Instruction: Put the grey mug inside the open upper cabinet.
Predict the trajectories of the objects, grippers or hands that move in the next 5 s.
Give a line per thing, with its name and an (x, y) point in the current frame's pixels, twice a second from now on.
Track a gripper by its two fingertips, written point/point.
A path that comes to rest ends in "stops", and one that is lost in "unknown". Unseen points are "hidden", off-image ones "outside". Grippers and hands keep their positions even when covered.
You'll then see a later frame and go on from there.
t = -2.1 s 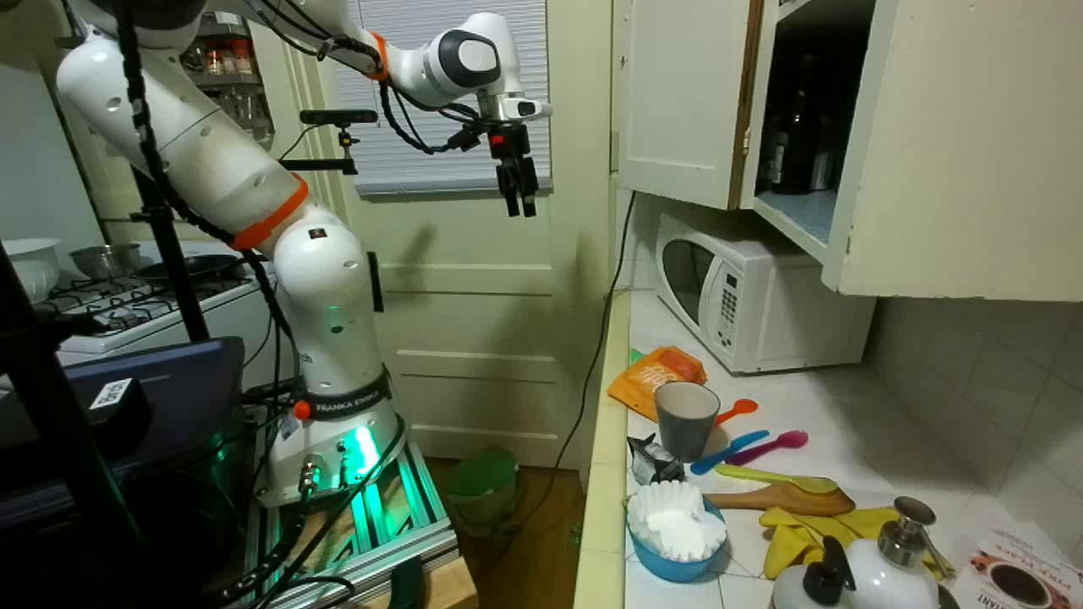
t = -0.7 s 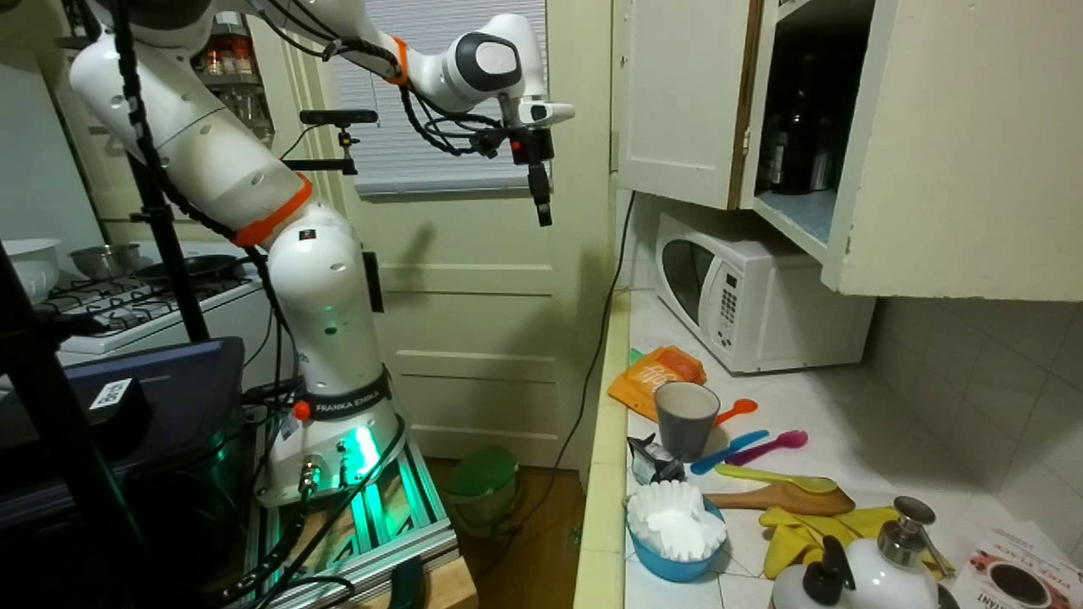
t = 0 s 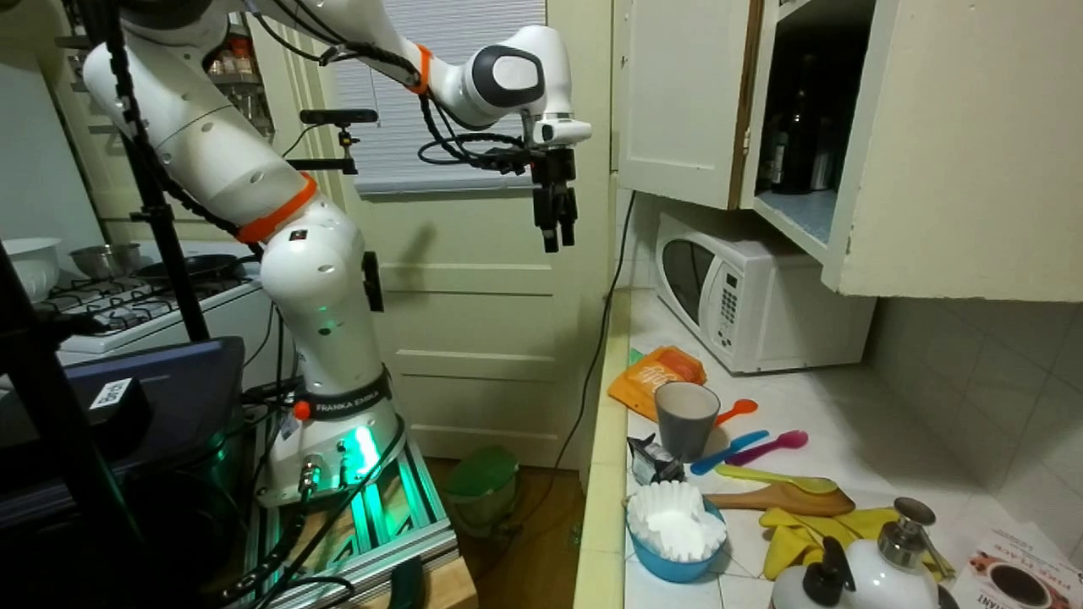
gripper: (554, 253)/(569, 247) (557, 267)/(587, 262) (558, 283)/(597, 280) (556, 288)/(603, 289) (556, 291)/(605, 295) (556, 292)/(606, 297) (570, 304)/(617, 314) (569, 321)/(617, 329) (568, 324)/(616, 330) (575, 343)/(620, 344) (612, 352)/(656, 345)

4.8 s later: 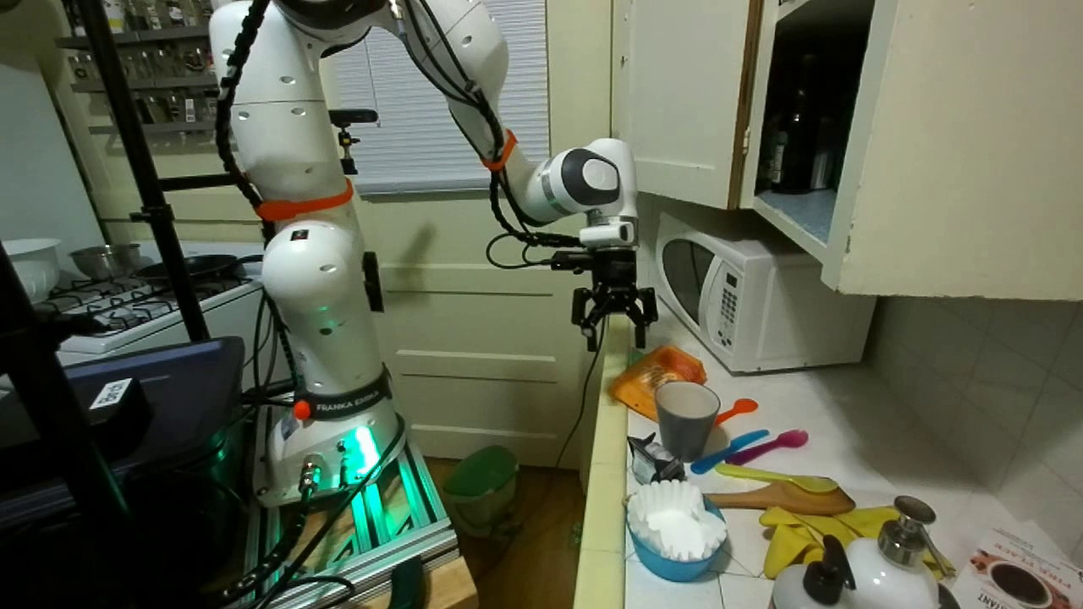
gripper: (595, 352)/(639, 349) (626, 356)/(671, 348) (628, 359)/(673, 350) (638, 374)/(686, 367) (649, 385)/(689, 382) (649, 383)/(686, 383) (651, 379)/(687, 379) (646, 382)/(677, 382) (645, 389)/(674, 390) stops

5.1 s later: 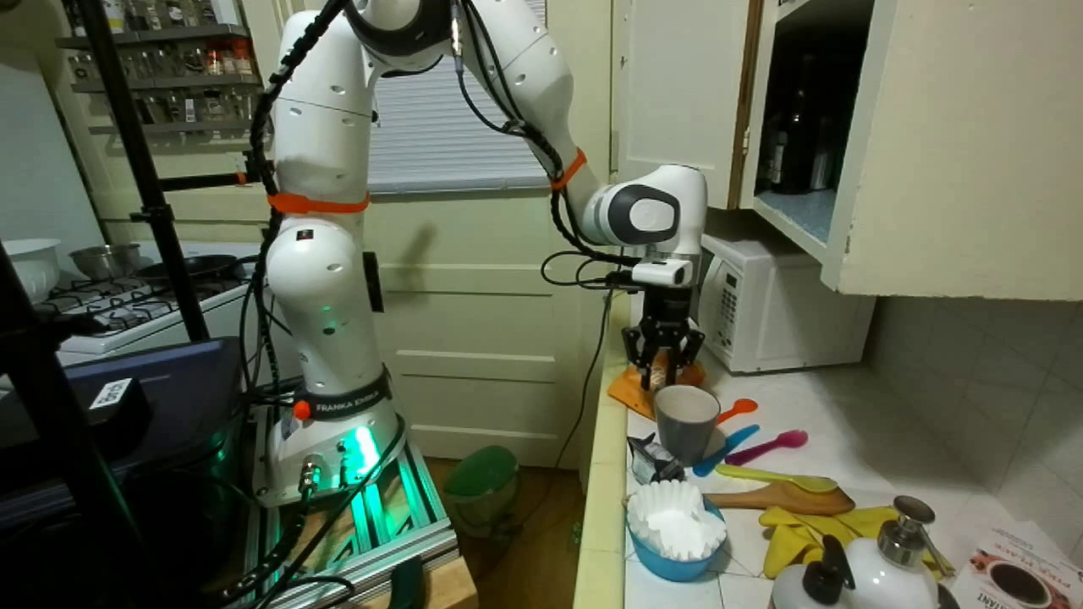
grey mug: (685, 423) (683, 424) (682, 425) (682, 422) (681, 417) (680, 411) (680, 409) (679, 410) (678, 411) (680, 407) (678, 371)
gripper: (646, 389)/(669, 388) (648, 391)/(667, 390) (654, 392)/(663, 391) (655, 384)/(664, 383) (655, 375)/(663, 374) (650, 377)/(668, 374) (641, 377)/(675, 373) (643, 384)/(667, 382) (650, 387)/(658, 386) (654, 384)/(661, 383) (664, 360)/(670, 358)

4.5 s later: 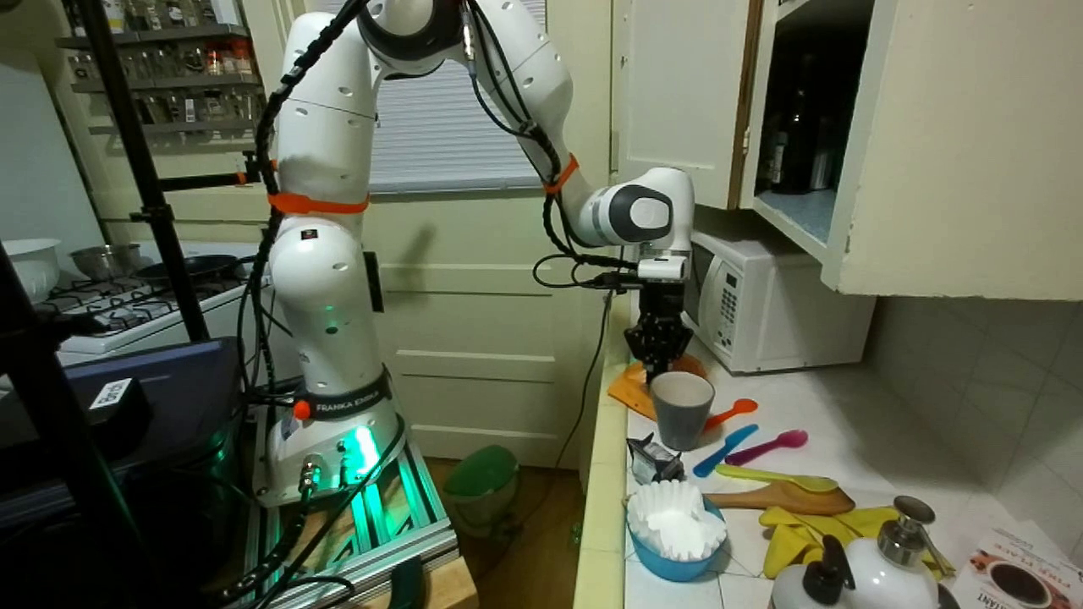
grey mug: (680, 409) (678, 374) (676, 338) (674, 302) (687, 267) (700, 232) (724, 183) (745, 145) (763, 153) (781, 164) (799, 174)
gripper: (653, 385)/(661, 384) (664, 361)/(670, 360) (662, 330)/(666, 329) (638, 285)/(642, 285) (641, 283)/(645, 283) (663, 220)/(665, 221) (690, 173)/(689, 174) (712, 132)/(709, 134) (712, 148)/(708, 150) (742, 143)/(736, 147) (767, 164)/(762, 167)

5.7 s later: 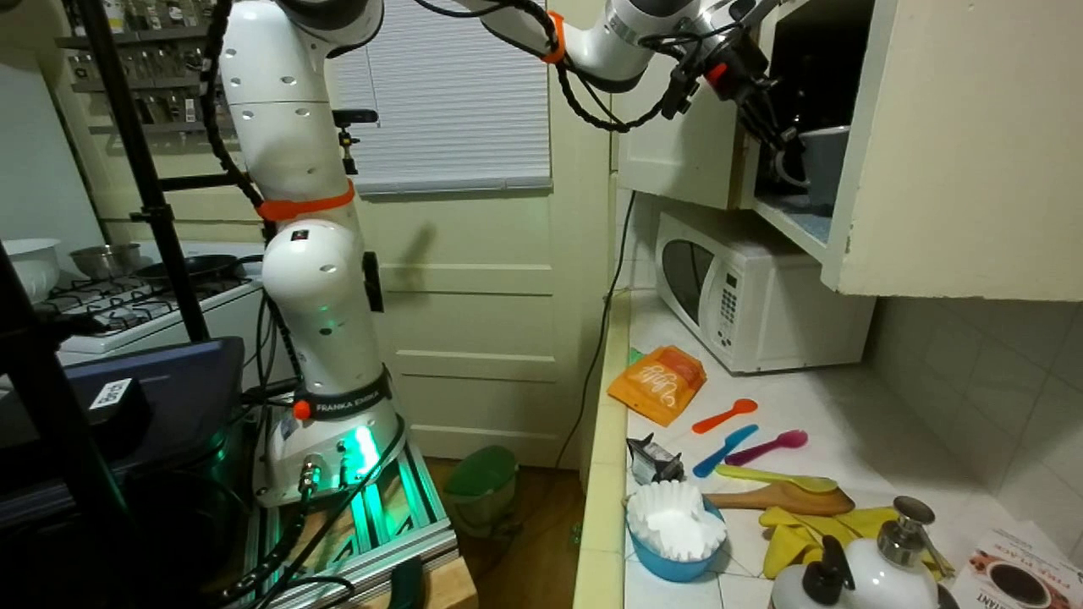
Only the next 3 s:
gripper: (800, 154)/(795, 157) (806, 159)/(801, 163) (809, 157)/(803, 162) (818, 140)/(800, 153) (805, 119)/(781, 136) (748, 113)/(731, 122) (649, 93)/(640, 95)

